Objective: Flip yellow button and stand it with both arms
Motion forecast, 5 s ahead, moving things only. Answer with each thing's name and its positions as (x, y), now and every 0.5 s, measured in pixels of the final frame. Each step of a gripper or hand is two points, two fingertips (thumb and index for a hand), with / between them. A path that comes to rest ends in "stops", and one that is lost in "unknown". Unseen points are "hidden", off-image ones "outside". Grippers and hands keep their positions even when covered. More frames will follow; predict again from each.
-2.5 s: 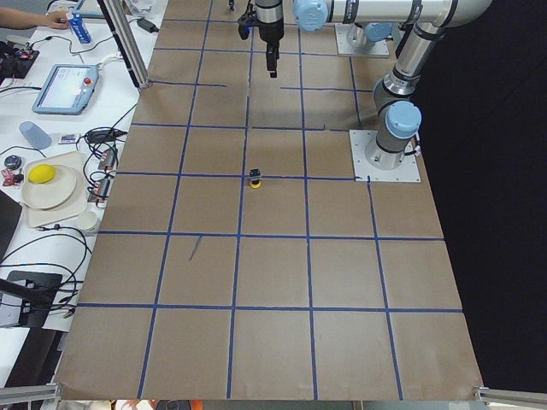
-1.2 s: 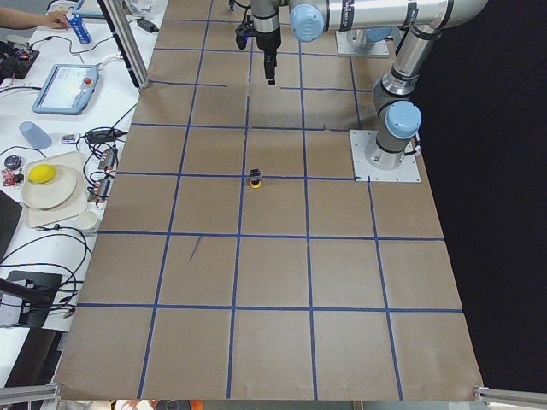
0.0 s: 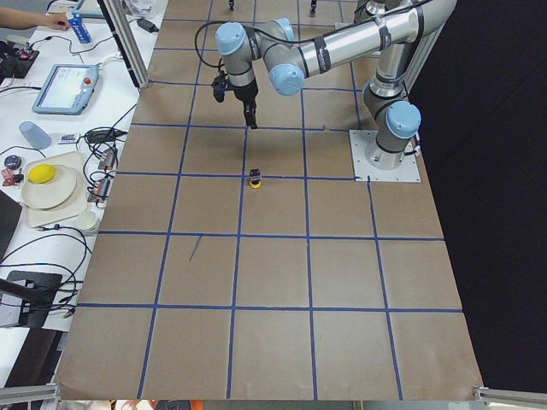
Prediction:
yellow push button with black body: (255, 179) (255, 179) (255, 179) (255, 180) (256, 182) hidden hidden hidden hidden (229, 8) hidden
robot gripper: (254, 128)/(252, 121) (252, 159)/(252, 151) (252, 180)/(252, 172) (254, 183)/(254, 176) (256, 186)/(255, 180) (248, 142)/(248, 137) (239, 89)/(238, 85) (229, 36)/(229, 33) (227, 18)/(230, 14) (226, 9)/(233, 6) (228, 6)/(235, 3)
human hand: (67, 17)/(68, 26) (66, 10)/(68, 16) (65, 5)/(67, 11) (64, 6)/(66, 12) (63, 7)/(65, 13) stops

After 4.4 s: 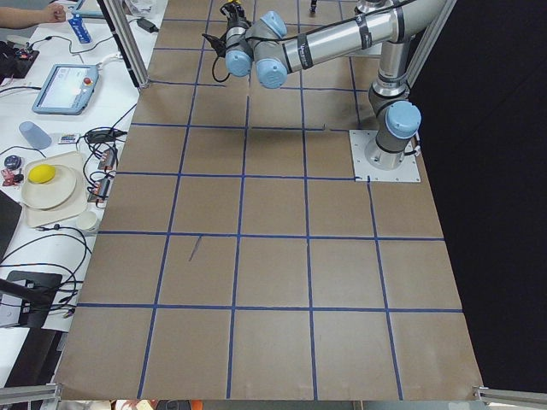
robot gripper: (226, 9)/(232, 6) (228, 6)/(235, 3) (231, 4)/(238, 2) (238, 3)/(245, 1) (244, 2)/(251, 1) (244, 2)/(251, 1) (239, 2)/(248, 1) (231, 3)/(240, 1) (228, 14)/(236, 12) (239, 59)/(245, 56) (246, 90)/(250, 85)

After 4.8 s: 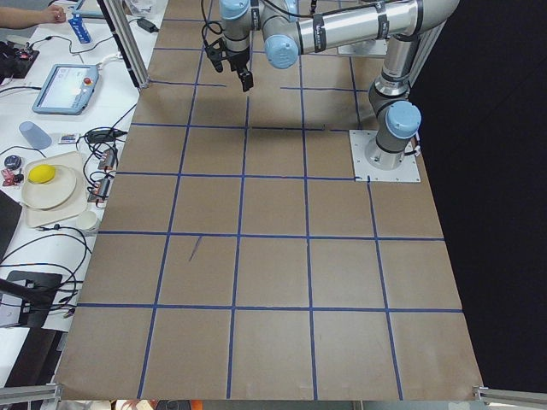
robot gripper: (246, 91)/(251, 86) (244, 87)/(247, 82) (243, 84)/(243, 79) (243, 82)/(242, 76) (244, 80)/(244, 74) stops

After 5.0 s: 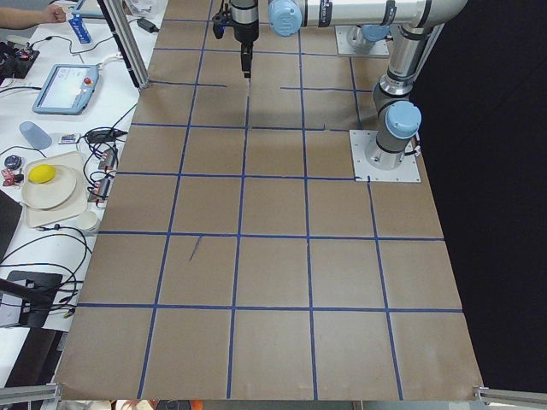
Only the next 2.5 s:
robot gripper: (248, 78)/(247, 72) (259, 75)/(257, 69) (261, 76)/(260, 70) stops

